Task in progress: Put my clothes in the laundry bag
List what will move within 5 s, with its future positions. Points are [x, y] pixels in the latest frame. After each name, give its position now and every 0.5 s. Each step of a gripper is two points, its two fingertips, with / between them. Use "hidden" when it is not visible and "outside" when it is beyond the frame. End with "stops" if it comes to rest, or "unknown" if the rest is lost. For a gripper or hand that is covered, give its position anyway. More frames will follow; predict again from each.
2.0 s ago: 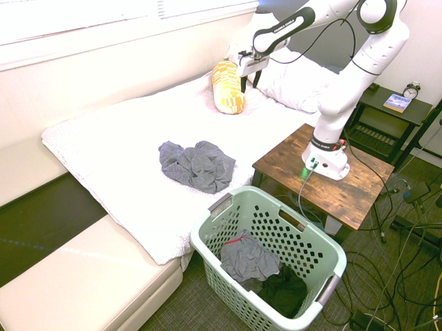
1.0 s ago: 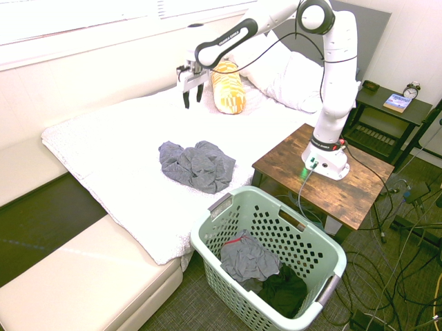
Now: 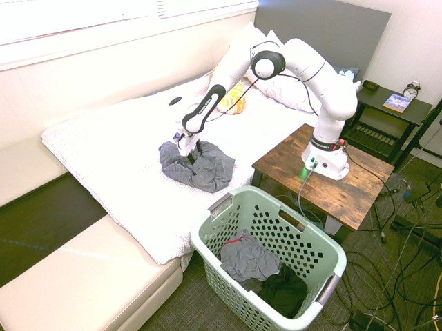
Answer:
gray long-sleeved shirt: [198, 166] [198, 166] [198, 166] [198, 166] [198, 165] [197, 163] [190, 145] [210, 154] [257, 178] [259, 182] [245, 210]
robot gripper: [193, 164]/[201, 153] [197, 167]/[204, 158] [197, 168]/[203, 158] [198, 166]/[201, 160] [198, 165]/[200, 161] [196, 150]/[199, 147] [185, 108]/[188, 104] [220, 127]/[220, 122] [292, 165]/[290, 159] [295, 169]/[292, 160] [273, 165]/[273, 151]

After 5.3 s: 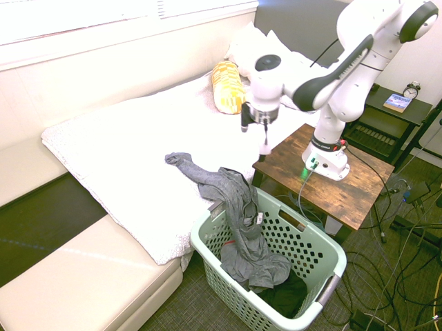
gray long-sleeved shirt: [238, 225] [238, 225] [238, 225] [238, 225] [238, 225] [238, 225] [238, 225] [238, 224] [237, 222] [234, 216] [239, 220]
robot gripper: [261, 162]/[262, 147] [215, 153]/[218, 140] [189, 159]/[197, 149] [191, 167]/[199, 158] [193, 176]/[201, 167] [195, 181]/[202, 173] [196, 179]/[201, 174] [195, 175]/[198, 172] [189, 164]/[191, 163] [187, 147]/[189, 145] [222, 159]/[223, 155]

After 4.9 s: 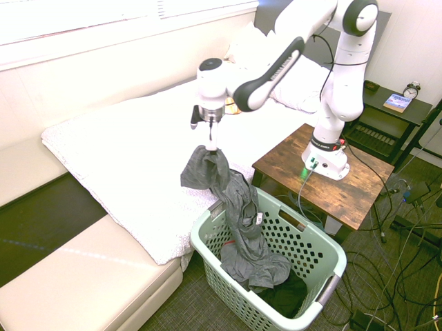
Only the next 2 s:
gray long-sleeved shirt: [238, 219] [252, 228] [254, 239] [255, 250] [256, 259]
robot gripper: [213, 156]/[213, 152] [285, 178]/[284, 174] [278, 171]/[278, 163] [265, 161]/[267, 150] [256, 154]/[258, 140]

